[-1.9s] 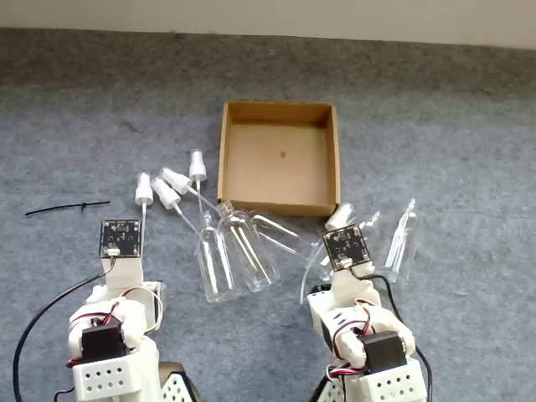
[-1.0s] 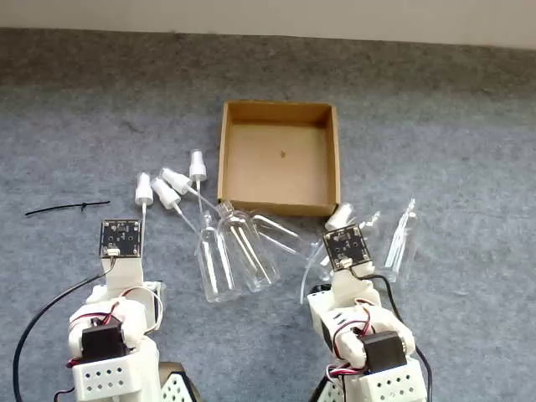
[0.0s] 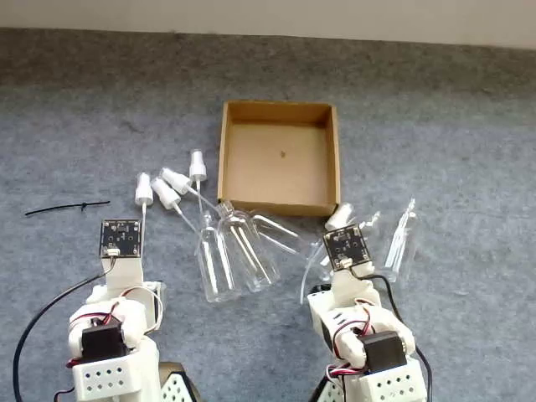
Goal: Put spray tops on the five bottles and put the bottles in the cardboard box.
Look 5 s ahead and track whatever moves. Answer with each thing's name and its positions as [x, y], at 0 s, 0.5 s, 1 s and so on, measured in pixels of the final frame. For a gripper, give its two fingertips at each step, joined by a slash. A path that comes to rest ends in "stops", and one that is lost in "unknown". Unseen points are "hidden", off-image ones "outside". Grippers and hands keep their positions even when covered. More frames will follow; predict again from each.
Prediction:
clear plastic bottle: [348, 247] [358, 232] [365, 221] [364, 223] [362, 225] [364, 225] [378, 225] hidden hidden hidden hidden
white spray top with tube: [143, 216] [143, 216] [143, 216] [143, 216] [143, 216] [143, 216] [143, 216] [143, 216] [143, 216] [143, 216] [134, 203]
left gripper: [122, 281]/[134, 281] [123, 281]/[135, 281] [124, 281]/[136, 281] [124, 281]/[136, 281] [124, 281]/[136, 281] [120, 280]/[132, 280] [101, 276]/[113, 276] [70, 253]/[87, 254] [82, 202]/[118, 205] [105, 188]/[142, 191] [111, 170]/[143, 173]
right gripper: [333, 272]/[345, 269] [356, 257]/[374, 254] [372, 239]/[396, 238] [361, 213]/[392, 213] [351, 198]/[385, 198] [348, 209]/[381, 210] [365, 209]/[396, 211] [395, 201]/[427, 202] [406, 198]/[438, 199] [396, 194]/[428, 194] [370, 186]/[405, 183]

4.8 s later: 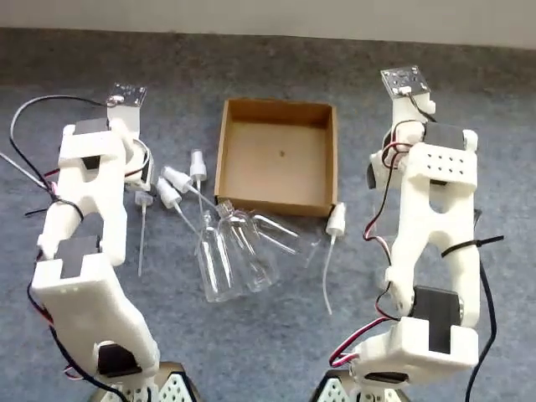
clear plastic bottle: hidden hidden hidden [290, 186] [277, 213] stops
white spray top with tube: [143, 216] [121, 183] [98, 150] [133, 106] [216, 71] [241, 71] [266, 71] [288, 78] [292, 112] [288, 149] [281, 175]
left gripper: [120, 186]/[152, 189] [98, 147]/[129, 149] [77, 109]/[105, 109] [110, 59]/[146, 60] [192, 18]/[240, 21] [223, 15]/[268, 20] [254, 13]/[295, 20] [285, 16]/[320, 24] [291, 56]/[324, 66] [284, 103]/[316, 115] [269, 135]/[303, 150]
right gripper: [387, 191]/[420, 189] [345, 178]/[381, 173] [303, 166]/[342, 157] [269, 179]/[309, 161] [255, 209]/[294, 181] stops

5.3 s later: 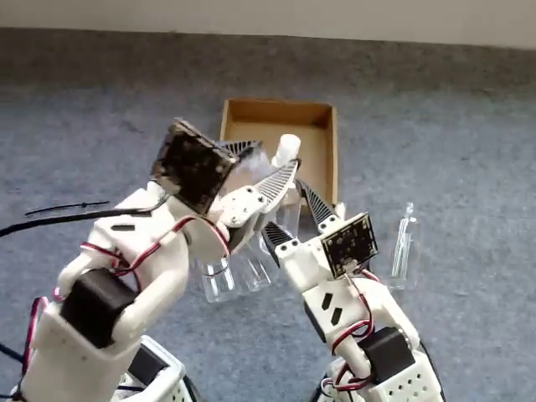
clear plastic bottle: [280, 211] [279, 211] [279, 211] [285, 209] [292, 205] [281, 205] [280, 215] [281, 216] [287, 214] [291, 193] [261, 160]
white spray top with tube: [281, 179] [279, 178] [280, 180] [287, 177] [294, 172] [283, 170] [282, 183] [283, 184] [288, 182] [292, 158] [262, 123]
left gripper: [260, 143]/[298, 160] [266, 125]/[302, 140] [266, 140]/[301, 157] [240, 128]/[278, 147] [193, 104]/[235, 119] [194, 82]/[235, 92] [227, 79]/[266, 91] [235, 106]/[267, 117] [205, 114]/[240, 124] [162, 169]/[197, 179] [183, 185]/[222, 201]
right gripper: [256, 209]/[297, 179] [255, 209]/[296, 182] [256, 209]/[298, 182] [262, 205]/[304, 179] [269, 197]/[312, 175] [258, 198]/[301, 174] [256, 209]/[298, 184] [258, 211]/[300, 186] [265, 208]/[307, 184] [268, 182]/[311, 163] [239, 147]/[282, 130]

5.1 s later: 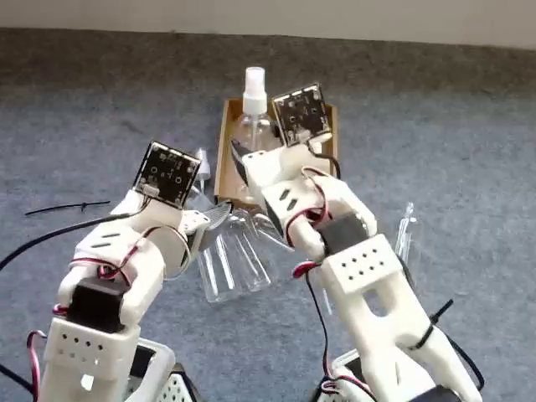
clear plastic bottle: [254, 153] [252, 154] [250, 154] [248, 154] [241, 100] [244, 92] [247, 101] [249, 105] [253, 106] stops
white spray top with tube: [255, 116] [253, 117] [252, 118] [250, 119] [243, 73] [246, 67] [249, 78] [251, 84] [255, 85] stops
left gripper: [191, 186]/[230, 203] [192, 186]/[233, 203] [193, 186]/[235, 203] [194, 186]/[238, 203] [167, 183]/[212, 196] stops
right gripper: [232, 140]/[275, 123] [231, 143]/[274, 124] [230, 145]/[273, 125] [229, 148]/[272, 126] [222, 93]/[260, 82] [228, 80]/[262, 71] [231, 92]/[264, 83] [232, 98]/[266, 89] [237, 99]/[272, 89] [239, 98]/[277, 88] [238, 100]/[282, 87]

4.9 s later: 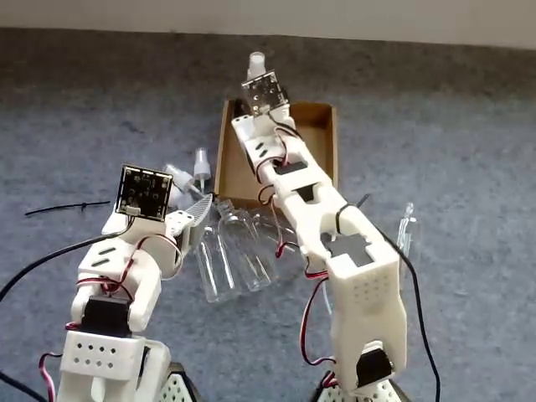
left gripper: [167, 183]/[213, 195] [167, 183]/[213, 195] [167, 183]/[213, 195] [167, 183]/[213, 195] [167, 183]/[213, 195] [167, 183]/[213, 195] [167, 183]/[213, 195] [167, 183]/[213, 195] [167, 183]/[213, 195] [157, 180]/[205, 190] [132, 173]/[184, 176]
right gripper: [238, 100]/[281, 87] [238, 101]/[285, 87] [238, 103]/[288, 87] [233, 86]/[289, 64] [242, 92]/[300, 72] [290, 138]/[347, 125] [359, 203]/[412, 196] [380, 216]/[427, 214] [386, 231]/[425, 231] [397, 225]/[430, 226] [416, 201]/[449, 204]

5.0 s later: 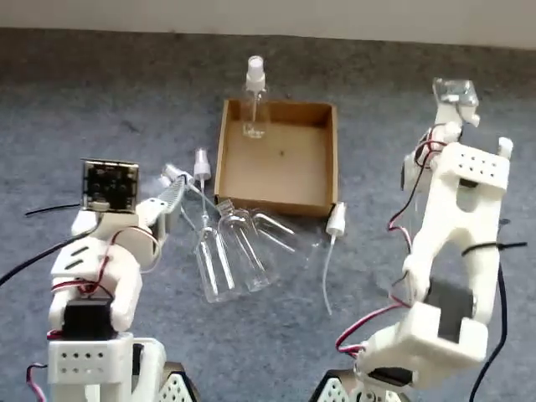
clear plastic bottle: hidden [424, 189] [389, 188] [356, 201] [337, 206] [337, 206] [337, 206] [337, 206] [337, 206] [291, 212] [267, 216]
clear plastic bottle: [216, 260] [216, 260] [216, 260] [216, 260] [216, 260] [216, 260] [215, 261] [195, 276] stops
clear plastic bottle: [247, 247] [247, 247] [247, 247] [247, 247] [247, 247] [247, 247] [247, 247] [227, 255] stops
white spray top with tube: [181, 209] [181, 209] [181, 209] [181, 209] [181, 209] [181, 211] [179, 215] [161, 228] [124, 166] [134, 161] [164, 162]
left gripper: [132, 173]/[184, 176] [105, 197]/[158, 196] [166, 197]/[211, 216] [137, 188]/[180, 190] [130, 184]/[165, 176] [142, 187]/[173, 182] [147, 191]/[170, 188] [146, 196]/[161, 193] [102, 134]/[121, 129] [100, 98]/[135, 93] [142, 85]/[176, 86]
right gripper: [416, 201]/[449, 204] [402, 168]/[444, 168] [367, 152]/[413, 149] [333, 169]/[376, 163] [315, 177]/[353, 168] [315, 177]/[353, 168] [315, 177]/[353, 168] [315, 177]/[353, 168] [315, 177]/[353, 168] [264, 193]/[300, 175] [240, 202]/[274, 181]

